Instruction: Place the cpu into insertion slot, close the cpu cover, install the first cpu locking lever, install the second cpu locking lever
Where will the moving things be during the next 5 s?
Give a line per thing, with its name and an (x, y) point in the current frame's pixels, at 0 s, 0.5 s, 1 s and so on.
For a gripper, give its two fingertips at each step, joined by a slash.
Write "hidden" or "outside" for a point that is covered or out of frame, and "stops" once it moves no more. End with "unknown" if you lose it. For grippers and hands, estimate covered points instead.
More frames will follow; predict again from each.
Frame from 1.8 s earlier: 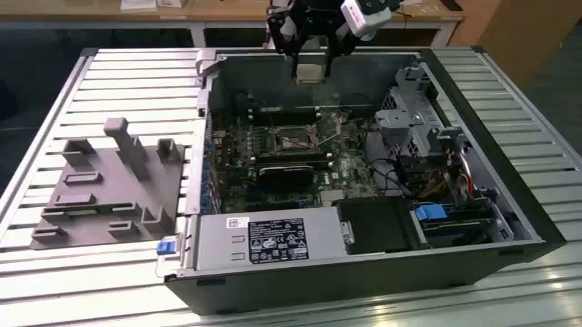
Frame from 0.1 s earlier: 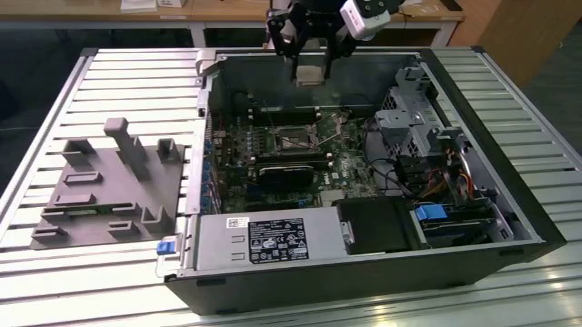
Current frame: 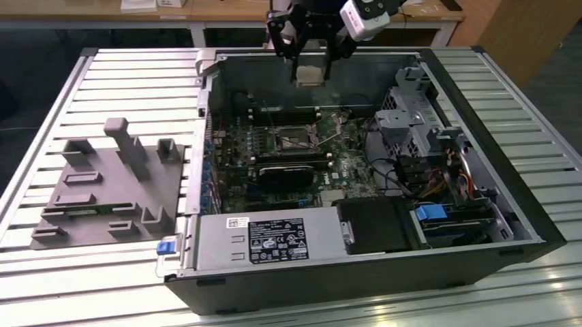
silver CPU chip: (309, 76) (308, 81) (305, 85) (303, 90) (302, 94) (301, 98) (300, 103) (300, 106) (299, 108) stops
gripper: (321, 86)/(295, 86) (320, 90)/(294, 90) (317, 94)/(291, 94) (314, 98)/(289, 99) (312, 102)/(288, 103) (312, 106)/(287, 106) (311, 110)/(287, 110) (311, 113)/(287, 112) (312, 115)/(288, 113) (312, 118)/(289, 114) (313, 120)/(290, 115)

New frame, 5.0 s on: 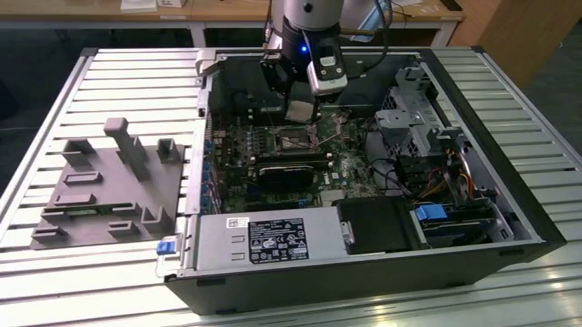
silver CPU chip: (299, 112) (299, 113) (299, 114) (299, 115) (300, 116) (300, 117) (300, 118) (300, 120) stops
gripper: (313, 120)/(290, 115) (313, 122)/(291, 115) (313, 123)/(292, 115) (313, 125)/(293, 116) (313, 127)/(294, 116) (313, 129)/(295, 117) (313, 131)/(296, 118) (313, 133)/(298, 119) (312, 135)/(299, 120) stops

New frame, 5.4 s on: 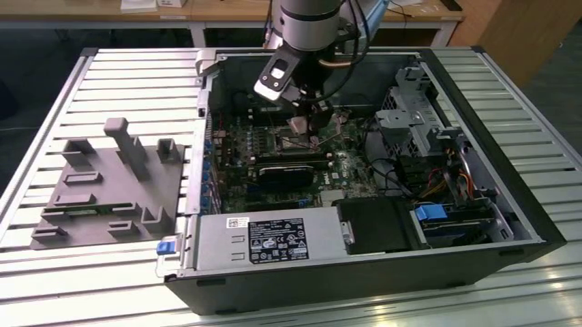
gripper: (311, 140)/(302, 123) (310, 142)/(304, 125) (309, 144)/(304, 127) (307, 146)/(303, 129) (306, 146)/(302, 129) stops

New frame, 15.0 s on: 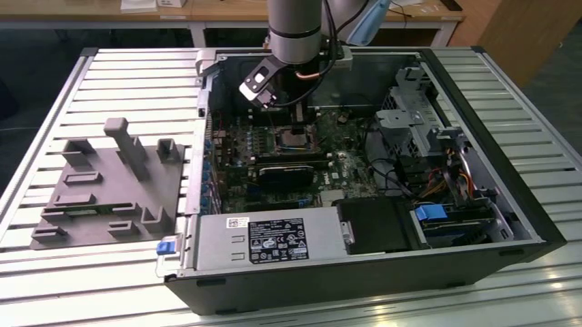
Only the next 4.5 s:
gripper: (298, 137)/(298, 137) (297, 137)/(297, 137) (295, 137)/(295, 137) (295, 136)/(295, 136) (295, 133)/(295, 133) (295, 129)/(295, 129) (296, 124)/(296, 124) stops

